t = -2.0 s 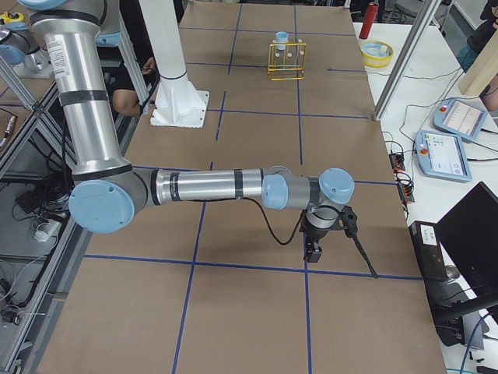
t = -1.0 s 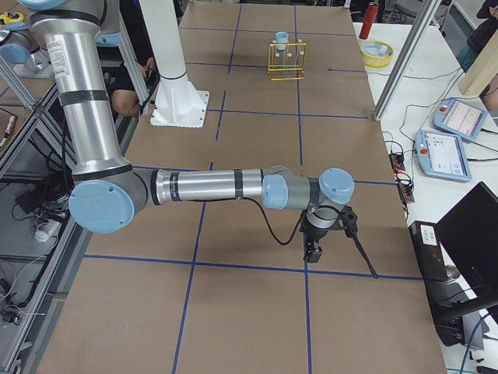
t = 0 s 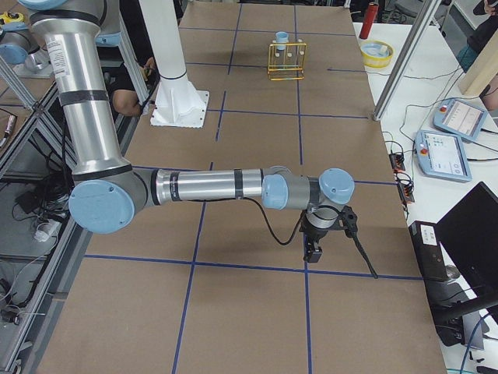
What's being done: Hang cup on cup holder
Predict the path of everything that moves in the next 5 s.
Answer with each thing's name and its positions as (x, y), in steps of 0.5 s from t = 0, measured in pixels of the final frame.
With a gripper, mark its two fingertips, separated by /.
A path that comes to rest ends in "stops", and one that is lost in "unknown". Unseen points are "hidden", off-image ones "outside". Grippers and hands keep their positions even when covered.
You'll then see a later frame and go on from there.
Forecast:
robot's left gripper: outside/(281, 7) (275, 15)/(272, 20) (275, 18)/(273, 23) (274, 25)/(272, 30) (275, 28)/(273, 35) (278, 31)/(276, 38) (279, 32)/(278, 38) (279, 28)/(278, 35) (279, 29)/(278, 36) (278, 33)/(276, 39) (277, 36)/(276, 43)

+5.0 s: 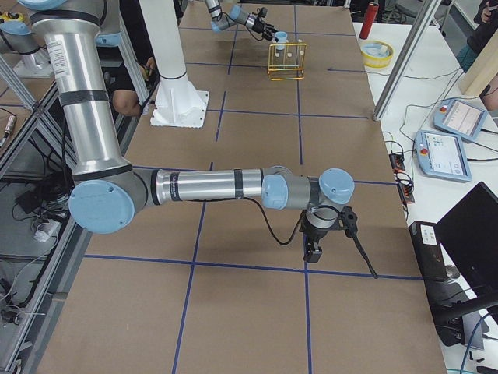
light blue cup: (281, 41) (281, 41) (281, 41) (281, 40) (282, 38) (283, 33) (283, 25) (282, 20) (279, 20) (276, 21) (275, 23)
robot's left gripper: (277, 37)/(276, 44) (278, 40)/(277, 46) (279, 40)/(278, 47) (279, 40)/(279, 47) (281, 41)/(280, 46) (283, 35)/(281, 42) (285, 25)/(283, 35) (284, 15)/(282, 27) (278, 13)/(277, 23) (275, 20)/(274, 26) (275, 26)/(274, 29)

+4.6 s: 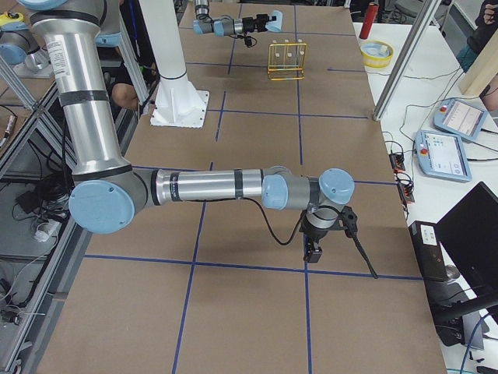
light blue cup: (275, 21) (275, 24) (275, 27) (275, 30) (275, 32) (275, 37) (274, 42) (274, 47) stops
robot's left gripper: (275, 23)/(274, 28) (275, 27)/(274, 29) (275, 30)/(274, 31) (275, 32)/(274, 33) (275, 36)/(274, 37) (274, 37)/(273, 38) (274, 36)/(273, 37) (274, 23)/(273, 27) (280, 4)/(277, 17) (286, 3)/(280, 18) (285, 17)/(280, 26)

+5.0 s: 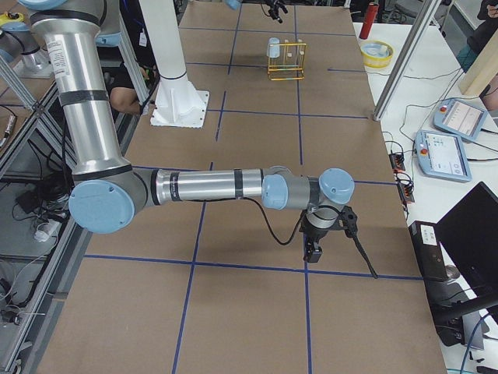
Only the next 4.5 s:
robot's left gripper: (284, 18)/(279, 27) (276, 24)/(275, 30) (278, 21)/(278, 26) (281, 14)/(280, 18) (281, 8)/(279, 13) outside/(277, 5) outside/(275, 1) stops

